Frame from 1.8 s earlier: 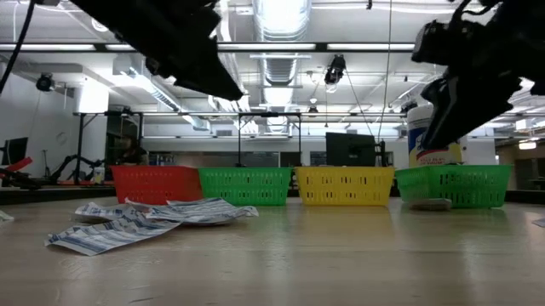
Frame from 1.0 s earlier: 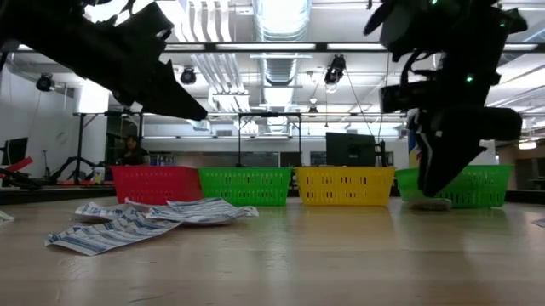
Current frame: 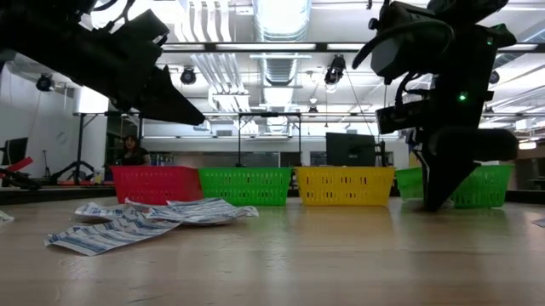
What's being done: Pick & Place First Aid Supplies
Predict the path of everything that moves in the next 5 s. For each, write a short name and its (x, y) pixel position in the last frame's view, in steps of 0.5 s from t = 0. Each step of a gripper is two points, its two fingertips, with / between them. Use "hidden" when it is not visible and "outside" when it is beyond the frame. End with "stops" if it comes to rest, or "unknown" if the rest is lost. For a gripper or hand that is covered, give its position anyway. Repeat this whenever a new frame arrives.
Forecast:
small white flat pack: (428, 205) (434, 133) (440, 107) (442, 139) (439, 151) (439, 154) (439, 158) hidden hidden hidden hidden
robot's left gripper: (198, 114)/(202, 112) (196, 117)/(200, 117) (197, 116)/(201, 114) (199, 114)/(202, 112) (199, 114)/(202, 112) (199, 114)/(202, 113) (199, 114)/(203, 112) (199, 113)/(203, 112) (198, 112)/(201, 110) (186, 87)/(184, 82) (147, 67)/(138, 54)
robot's right gripper: (430, 210)/(429, 210) (433, 141)/(433, 141) (441, 104)/(441, 104) (445, 146)/(445, 146) (439, 154)/(439, 154) (437, 147)/(434, 145) (442, 156)/(442, 156) (437, 152)/(437, 152) (481, 113)/(481, 113) outside outside

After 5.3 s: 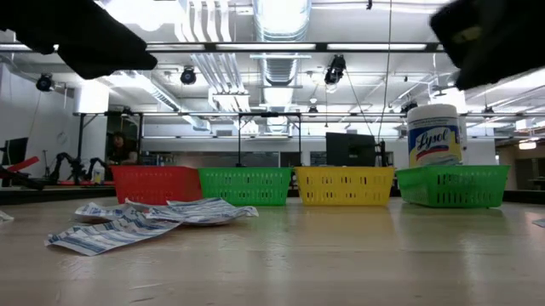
robot's left gripper: (150, 54)/(141, 40) (113, 87)/(108, 79) (10, 130)/(5, 123) outside outside outside outside outside outside outside outside
robot's right gripper: (456, 89)/(455, 89) (338, 70)/(338, 70) (293, 57)/(293, 57) (339, 42)/(339, 42) (409, 18)/(409, 18) (434, 24)/(433, 24) (424, 50)/(424, 50) stops

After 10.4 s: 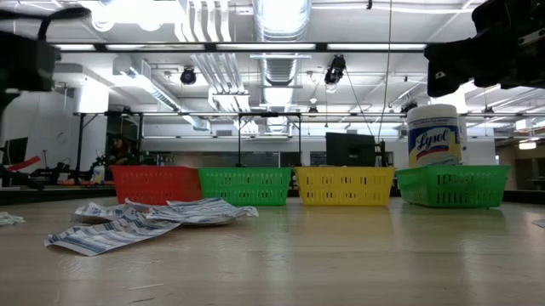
small white packet: hidden hidden hidden hidden hidden (208, 101) (229, 134) (243, 161) hidden hidden hidden
robot's left gripper: outside (120, 41)/(120, 41) outside outside (161, 32)/(161, 32) (221, 98)/(221, 98) (238, 141)/(238, 141) (242, 151)/(242, 151) (238, 158)/(238, 158) (238, 164)/(238, 165) (240, 140)/(239, 146)

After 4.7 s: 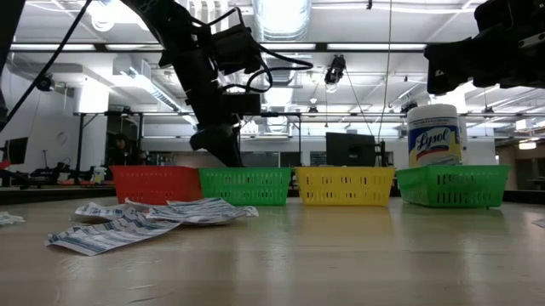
robot's left gripper: (240, 162)/(239, 165) (235, 109)/(235, 112) (167, 81)/(166, 71) (20, 102)/(13, 91) outside outside outside outside outside outside outside

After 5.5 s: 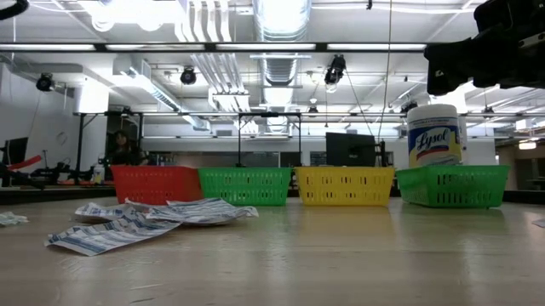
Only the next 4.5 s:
thin wipe sachet: hidden hidden hidden (130, 23) (194, 53) (222, 94) (238, 123) (255, 153) hidden hidden
robot's left gripper: outside outside outside outside (205, 61)/(205, 61) (224, 85)/(224, 85) (249, 111)/(249, 111) (259, 143)/(259, 143) (246, 175)/(246, 175) (246, 177)/(246, 177)

